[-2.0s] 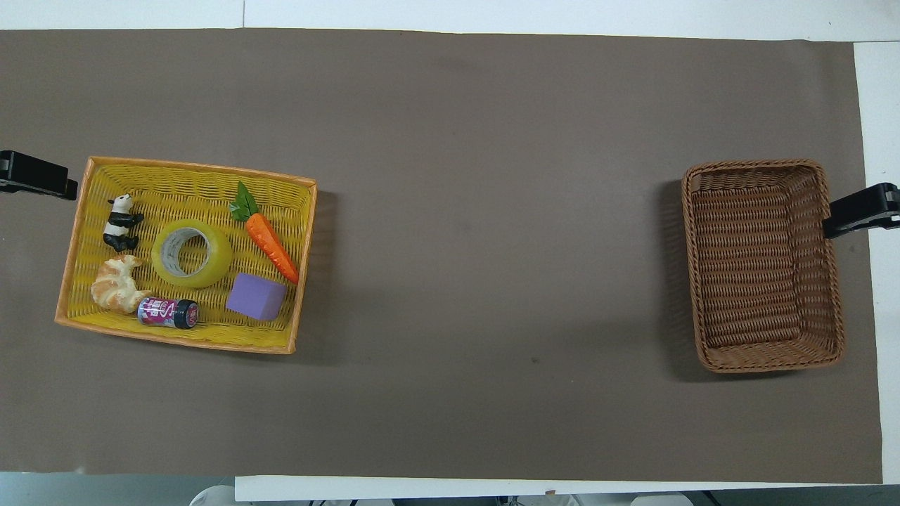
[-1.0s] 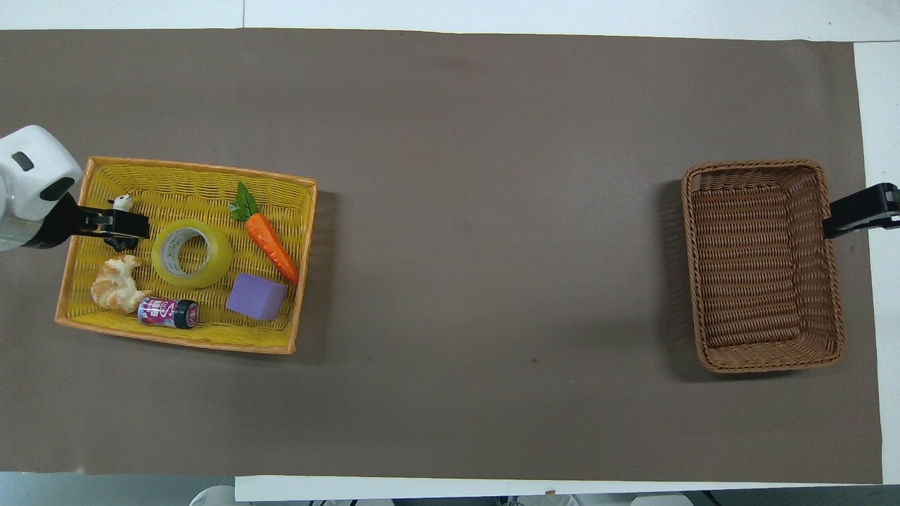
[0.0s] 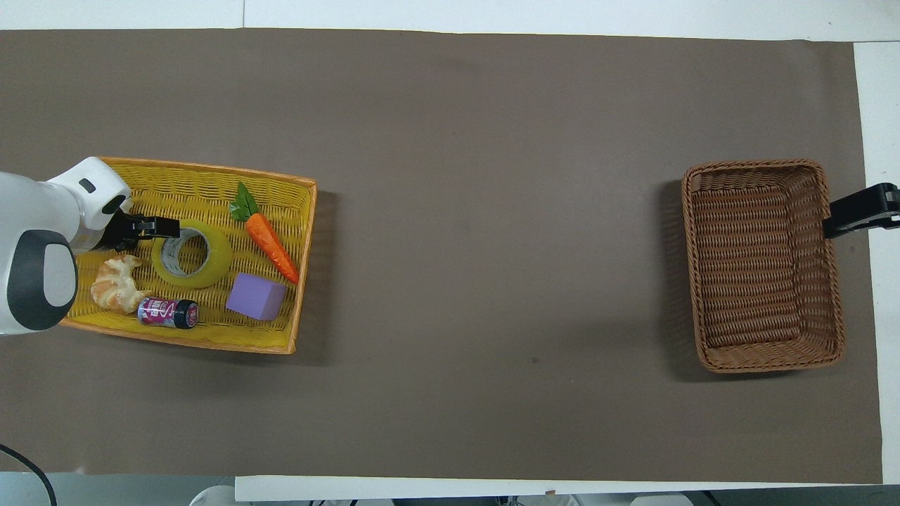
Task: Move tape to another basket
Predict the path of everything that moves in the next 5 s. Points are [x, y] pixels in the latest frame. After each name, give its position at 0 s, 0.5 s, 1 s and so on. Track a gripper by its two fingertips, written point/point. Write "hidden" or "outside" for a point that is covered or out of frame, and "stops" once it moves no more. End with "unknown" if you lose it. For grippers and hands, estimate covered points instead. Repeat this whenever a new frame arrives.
yellow tape roll: [191, 253] [191, 253] [192, 253] [194, 249] [213, 227] [321, 164] [398, 135] [471, 176] stops
robot's left gripper: [168, 226]/[117, 228] [178, 236]/[139, 237] [184, 244]/[145, 244] [174, 248]/[162, 248] [160, 219]/[147, 220] [293, 165]/[281, 170] [379, 145]/[367, 152] [451, 184]/[437, 190] stops
robot's right gripper: outside/[830, 229] outside/[830, 229] outside/[830, 229] outside/[830, 229] outside/[830, 229] outside/[830, 229] outside/[830, 229] [893, 232]/[813, 234] [791, 250]/[743, 245] [652, 201]/[628, 185] [557, 205]/[528, 185]

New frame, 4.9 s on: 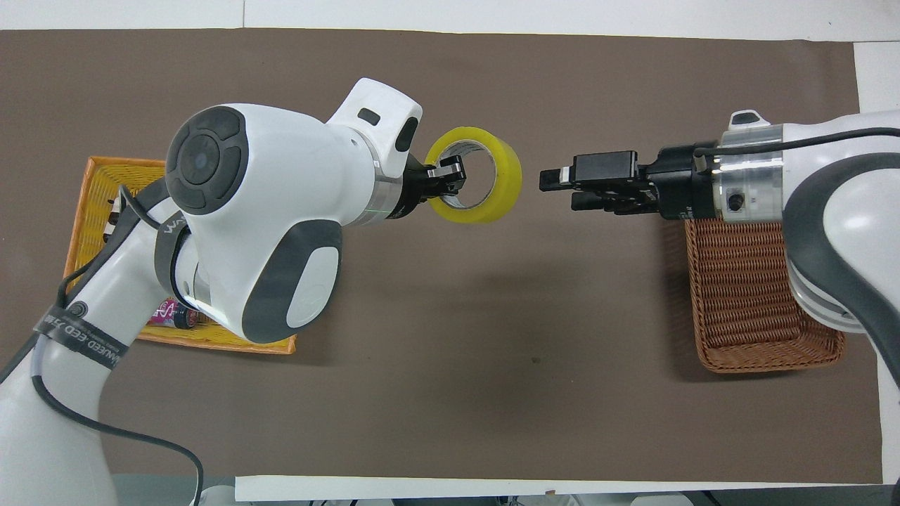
yellow tape roll: [472, 176] [472, 177] [470, 181] [468, 183] [468, 183] [468, 184] [468, 184] [471, 184] [479, 183] [521, 180] [683, 223]
robot's left gripper: [450, 182]/[436, 187] [450, 184]/[435, 189] [449, 186]/[435, 191] [446, 190]/[432, 195] [447, 191]/[433, 196] [446, 192]/[432, 197] [446, 192]/[432, 197] [446, 193]/[432, 197] [451, 187]/[408, 202] [325, 136]/[265, 162] [158, 151]/[94, 159]
robot's right gripper: [570, 201]/[542, 182] [525, 207]/[495, 179] [522, 206]/[493, 177] [504, 216]/[472, 192] [505, 216]/[474, 195] [494, 213]/[475, 201] [495, 213]/[475, 201] [495, 213]/[475, 201] [498, 213]/[479, 200] [545, 210]/[530, 197] [700, 244]/[693, 234]

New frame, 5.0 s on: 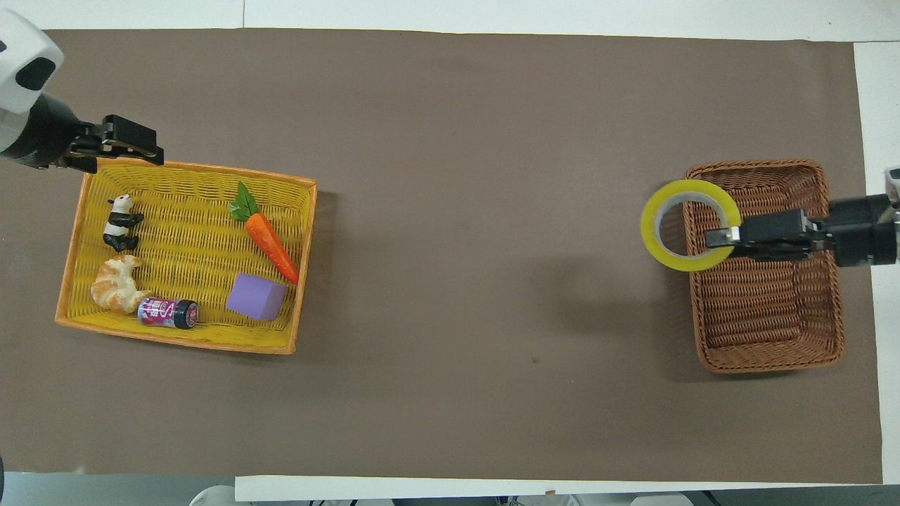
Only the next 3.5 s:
yellow tape roll: [690, 225] [776, 286] [765, 295] [760, 290] [762, 282] stops
robot's left gripper: [152, 151]/[88, 160] [118, 157]/[54, 167] [64, 163]/outside [74, 171]/outside [69, 180]/outside [71, 178]/outside [67, 175]/outside [60, 166]/outside
robot's right gripper: [707, 248]/[700, 238] [792, 301]/[788, 299] [782, 307]/[776, 306] [776, 304]/[770, 303] [808, 285]/[792, 289] [825, 258]/[793, 270] [847, 244]/[792, 254] outside/[843, 234]

